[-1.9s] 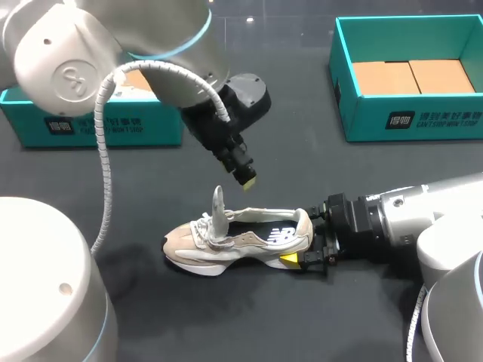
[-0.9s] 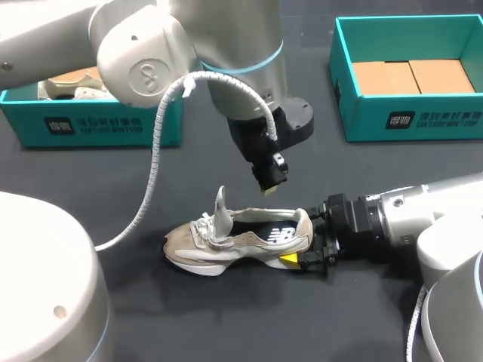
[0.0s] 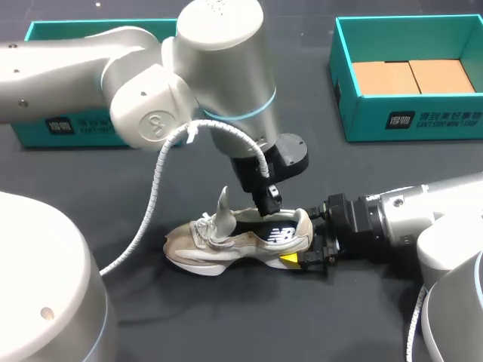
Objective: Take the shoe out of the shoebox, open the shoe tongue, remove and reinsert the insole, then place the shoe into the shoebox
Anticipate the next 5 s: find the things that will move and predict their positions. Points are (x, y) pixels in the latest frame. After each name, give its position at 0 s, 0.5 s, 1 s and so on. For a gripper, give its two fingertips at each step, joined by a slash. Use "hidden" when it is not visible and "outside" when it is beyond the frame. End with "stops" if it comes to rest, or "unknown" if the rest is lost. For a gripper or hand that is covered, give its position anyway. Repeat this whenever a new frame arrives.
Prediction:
robot's left gripper: (268, 216)/(268, 216) (270, 232)/(270, 232) (262, 237)/(262, 237) (253, 246)/(253, 246) (249, 254)/(249, 254) (247, 245)/(251, 258) (247, 241)/(251, 255) (248, 243)/(250, 250) (248, 243)/(250, 248) (247, 239)/(247, 239) (245, 239)/(245, 239)

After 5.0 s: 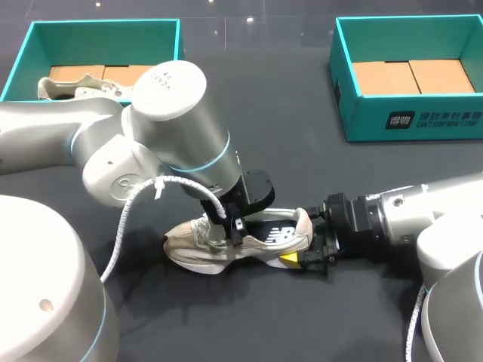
robot's left gripper: (245, 239)/(245, 239) (252, 237)/(255, 247) (256, 233)/(259, 244) (256, 235)/(257, 237) (254, 235)/(255, 237) (250, 229)/(250, 231) (249, 226)/(249, 228) (245, 227)/(245, 230) (250, 219)/(253, 236) (258, 223)/(261, 239) (261, 230)/(264, 244)

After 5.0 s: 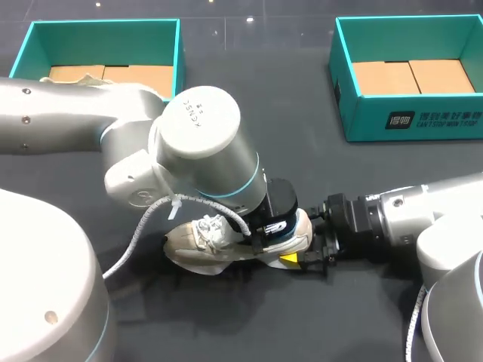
blue and black insole: (241, 237) (242, 239) (242, 237) (242, 234) (242, 232) (246, 228) (254, 224) (261, 222) (263, 225) stops
robot's left gripper: (261, 230)/(264, 244) (264, 239)/(265, 244) (265, 236)/(265, 236) (253, 228)/(253, 228) (252, 225)/(252, 225) (255, 217)/(255, 217) (267, 208)/(267, 208) (280, 205)/(280, 205) (279, 198)/(285, 213) (274, 207)/(283, 224) (271, 213)/(284, 233)

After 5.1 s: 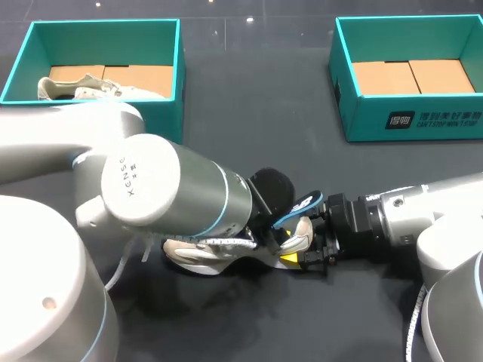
blue and black insole: (263, 225) (263, 225) (263, 225) (263, 225) (265, 224) (270, 221) (279, 217) (286, 209) (288, 196) (289, 172) (282, 157)
robot's left gripper: (272, 214)/(286, 234) (274, 214)/(287, 233) (277, 214)/(288, 232) (275, 215)/(285, 230) (281, 216)/(286, 224) (290, 216)/(291, 218) (302, 211)/(303, 213) (309, 199)/(310, 201) (312, 181)/(313, 183) (311, 157)/(312, 158) (297, 145)/(298, 146)

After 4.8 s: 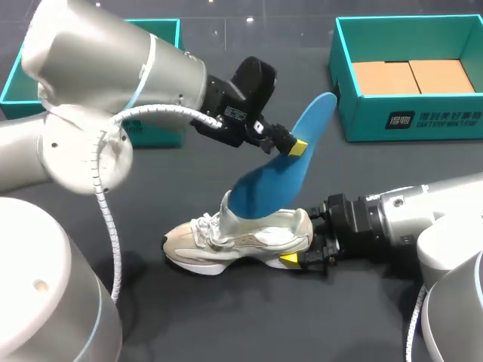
blue and black insole: (283, 161) (280, 151) (268, 115) (248, 102) (238, 95) (236, 100) (226, 113) (218, 121) stops
robot's left gripper: (302, 147)/(303, 148) (300, 133)/(301, 134) (280, 95)/(281, 96) (248, 83)/(248, 84) (252, 69)/(252, 70) (247, 76)/(247, 77) (234, 94)/(234, 95) (222, 103)/(222, 104) stops
robot's right gripper: (281, 258)/(280, 227) (281, 258)/(280, 227) (281, 258)/(280, 227) (281, 258)/(280, 227) (281, 258)/(280, 227) (281, 258)/(280, 227) (281, 258)/(280, 227) (281, 258)/(280, 227) (283, 257)/(282, 224) (293, 255)/(293, 221) (303, 250)/(303, 216)

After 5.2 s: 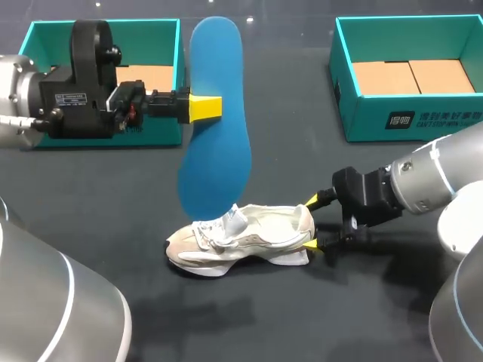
robot's right gripper: (305, 246)/(306, 211) (307, 243)/(308, 208) (301, 242)/(305, 207) (301, 238)/(304, 204) (296, 243)/(298, 205) (290, 243)/(290, 205) (285, 238)/(284, 199) (279, 223)/(275, 186) (268, 223)/(264, 188) (268, 231)/(265, 198) (266, 232)/(265, 212)

